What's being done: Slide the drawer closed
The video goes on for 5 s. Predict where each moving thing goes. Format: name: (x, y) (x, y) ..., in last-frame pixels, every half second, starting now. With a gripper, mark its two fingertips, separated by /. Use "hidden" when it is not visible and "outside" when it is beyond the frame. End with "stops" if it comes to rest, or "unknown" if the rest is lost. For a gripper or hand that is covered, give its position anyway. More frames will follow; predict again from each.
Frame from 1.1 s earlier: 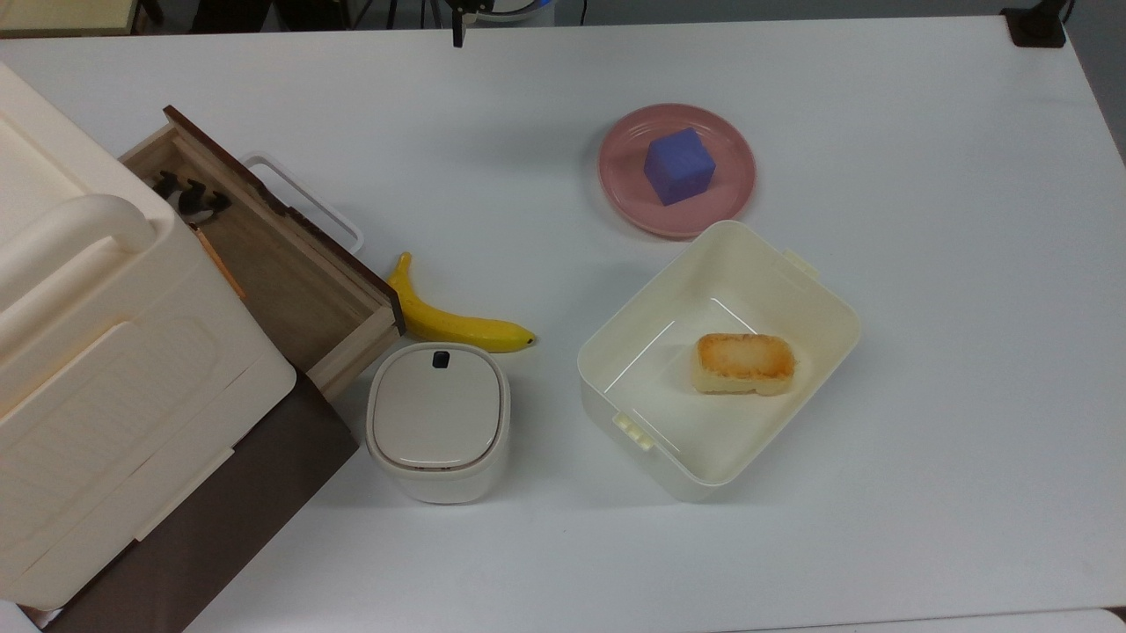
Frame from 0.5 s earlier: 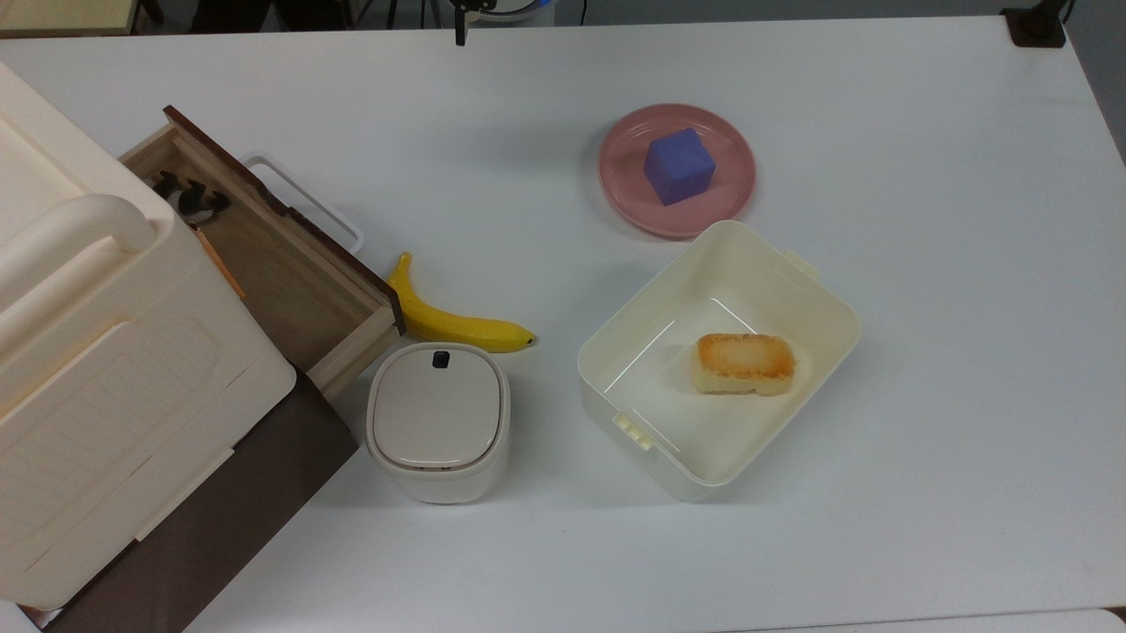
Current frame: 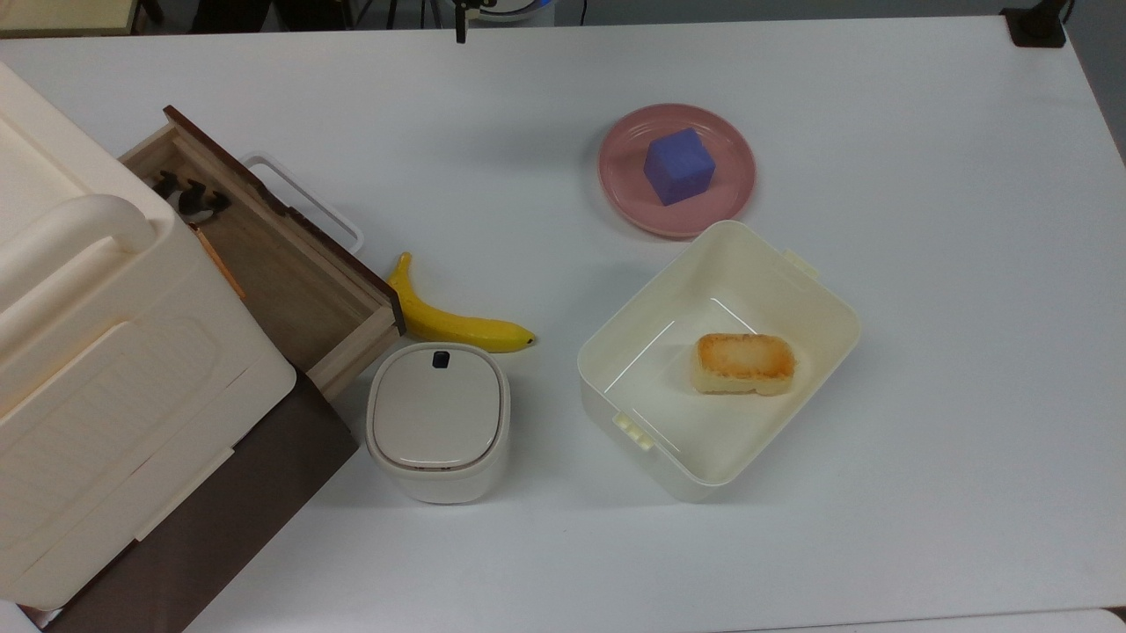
wooden drawer with white handle: (246, 264) (246, 264) (246, 264) (246, 264) (246, 264) (246, 264) (220, 282) (192, 308) (168, 333) (157, 345) (157, 345)
gripper: (355, 27)/(454, 42) (352, 15)/(448, 31) (344, 17)/(419, 32) (372, 63)/(377, 64) (378, 143)/(379, 143) (352, 207)/(353, 207) (300, 232)/(301, 232) (257, 246)/(257, 247) (228, 255)/(228, 255) (213, 256)/(214, 257) (271, 195)/(271, 195)

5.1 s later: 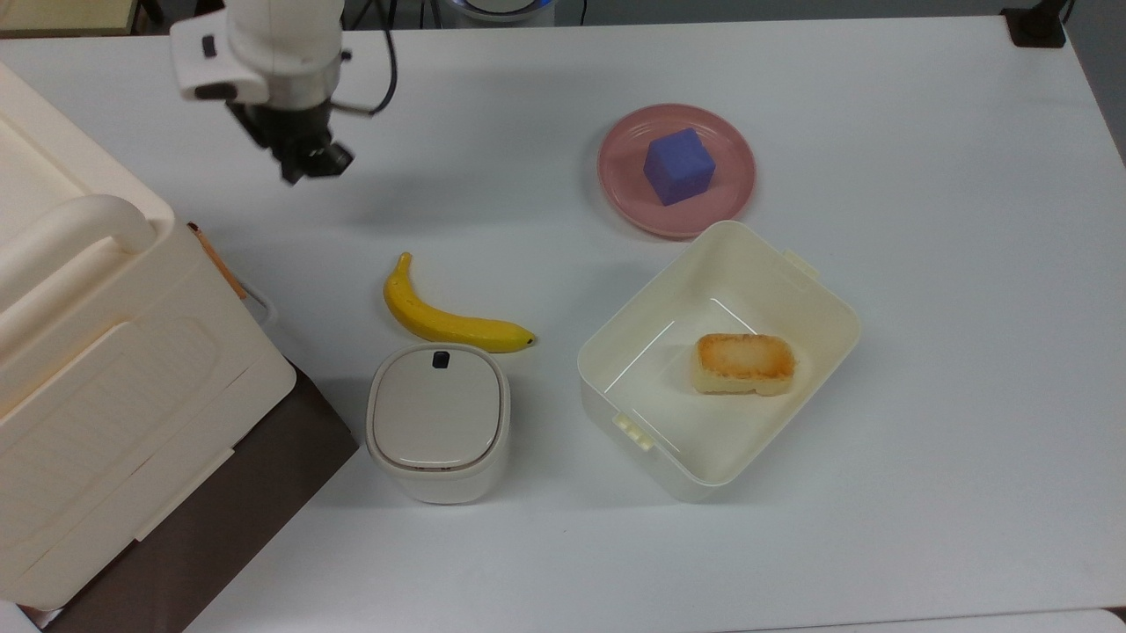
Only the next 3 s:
gripper: (293, 171)/(293, 172) (355, 56)/(356, 56) outside/(429, 1) (337, 9)/(438, 27) (361, 30)/(457, 58) (364, 57)/(458, 83) (359, 59)/(457, 70)

